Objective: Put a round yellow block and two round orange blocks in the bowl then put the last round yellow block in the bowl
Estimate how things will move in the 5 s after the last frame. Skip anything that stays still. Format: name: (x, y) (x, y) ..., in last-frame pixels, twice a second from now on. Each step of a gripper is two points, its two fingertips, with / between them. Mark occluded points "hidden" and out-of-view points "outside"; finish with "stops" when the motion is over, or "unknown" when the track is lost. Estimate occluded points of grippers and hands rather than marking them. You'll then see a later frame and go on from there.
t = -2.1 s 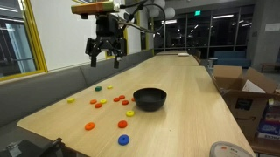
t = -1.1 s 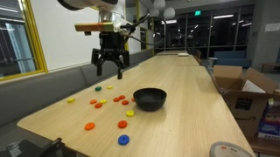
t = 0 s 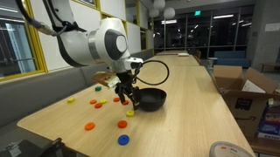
round yellow block: (130, 113) (130, 113) (130, 113) (130, 113) (130, 113) (131, 114) (132, 114) (131, 108) (130, 94) (140, 89) (148, 90)
gripper: (136, 109)/(123, 103) (134, 113)/(123, 106) (131, 116)/(122, 108) (133, 117)/(124, 108) (135, 117)/(126, 109) (137, 119)/(128, 111) (136, 116)/(132, 112) (137, 110)/(132, 106) (132, 96)/(126, 93) (147, 87)/(142, 84) (153, 95)/(147, 92)

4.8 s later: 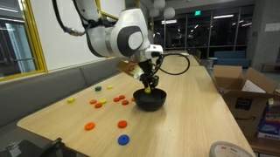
gripper: (153, 92)/(147, 89) (152, 97)/(143, 92) (133, 93)/(122, 88) (116, 96)/(104, 91) (124, 99)/(112, 95) (129, 102)/(117, 98) (126, 100)/(119, 94) (127, 104)/(121, 98) (128, 106)/(123, 100) stops

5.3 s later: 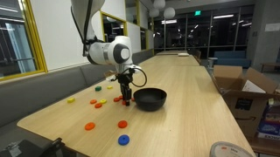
round orange block: (125, 102) (128, 96) (131, 90) (138, 88) (145, 88) (156, 101) (154, 102) stops
gripper: (128, 105)/(125, 101) (127, 104)/(125, 101) (133, 92)/(131, 89) (138, 86)/(135, 83) (146, 87)/(143, 85) (131, 97)/(125, 91) (111, 97)/(102, 90) (107, 99)/(95, 93) (106, 105)/(91, 100) (106, 105)/(91, 103) (109, 106)/(95, 105)

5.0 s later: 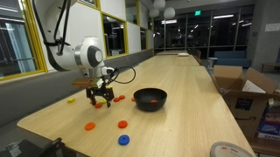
round orange block: (98, 106) (98, 106) (98, 106) (98, 106) (98, 106) (98, 106) (110, 99) (124, 92) (137, 85) hidden hidden
gripper: (109, 106)/(95, 105) (108, 106)/(95, 104) (105, 108)/(91, 106) (104, 108)/(90, 106) (105, 106)/(92, 104) (104, 106)/(95, 105) (105, 106)/(99, 105) (121, 97)/(116, 96) (140, 87)/(135, 85) (148, 90)/(141, 88) (136, 91)/(126, 87)

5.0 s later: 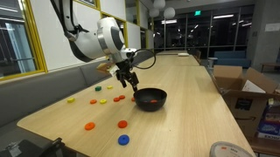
gripper: (136, 91)/(126, 87) (114, 94)/(104, 91) (109, 99)/(98, 96) (109, 102)/(99, 98) (110, 103)/(100, 99) (110, 104)/(100, 100) (110, 104)/(100, 100) (111, 103)/(101, 100) (111, 104)/(102, 100) (111, 104)/(103, 101) (109, 103)/(105, 101)

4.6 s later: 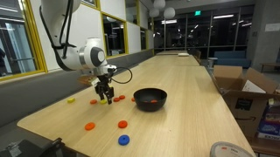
round yellow block: (104, 102) (108, 101) (119, 94) (135, 88) hidden hidden hidden hidden hidden hidden hidden
gripper: (110, 103)/(103, 101) (109, 103)/(105, 101) (122, 94)/(118, 92) (140, 87)/(137, 85) (153, 90)/(148, 87) (155, 91)/(147, 85) (140, 81)/(130, 77) (127, 70)/(116, 66) (122, 46)/(105, 47) (134, 48)/(105, 47) (137, 53)/(107, 51)

